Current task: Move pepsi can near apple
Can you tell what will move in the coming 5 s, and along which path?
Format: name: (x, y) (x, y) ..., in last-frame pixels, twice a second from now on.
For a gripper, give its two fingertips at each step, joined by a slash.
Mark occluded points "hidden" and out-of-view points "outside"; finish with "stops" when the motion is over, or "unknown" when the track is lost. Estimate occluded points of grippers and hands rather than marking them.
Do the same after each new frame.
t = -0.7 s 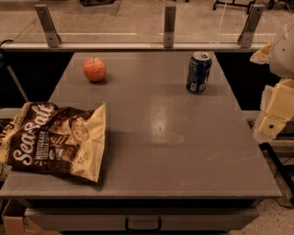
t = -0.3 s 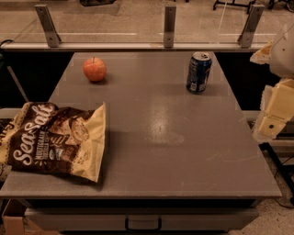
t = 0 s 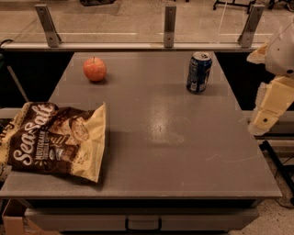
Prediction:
blue pepsi can: (199, 73) (199, 73) (199, 73) (199, 73) (197, 71) (195, 69) (195, 63) (192, 59) (180, 64) (160, 65) (143, 65)
robot gripper: (252, 131)/(248, 59) (240, 113)/(241, 55) (225, 103)/(229, 55) (208, 97)/(215, 56) (197, 90)/(205, 59) (189, 81)/(196, 62) (187, 73)/(194, 57) (184, 70)/(191, 53) (172, 74)/(179, 58) (152, 76)/(160, 59) (135, 76)/(143, 59)

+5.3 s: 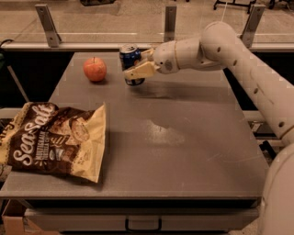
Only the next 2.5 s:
blue pepsi can: (132, 65) (123, 63) (118, 62) stops
robot gripper: (124, 75)/(132, 59) (115, 73)/(123, 58) (110, 71)/(118, 57) (109, 74)/(118, 55) (114, 82)/(126, 49) (142, 73)/(160, 34)

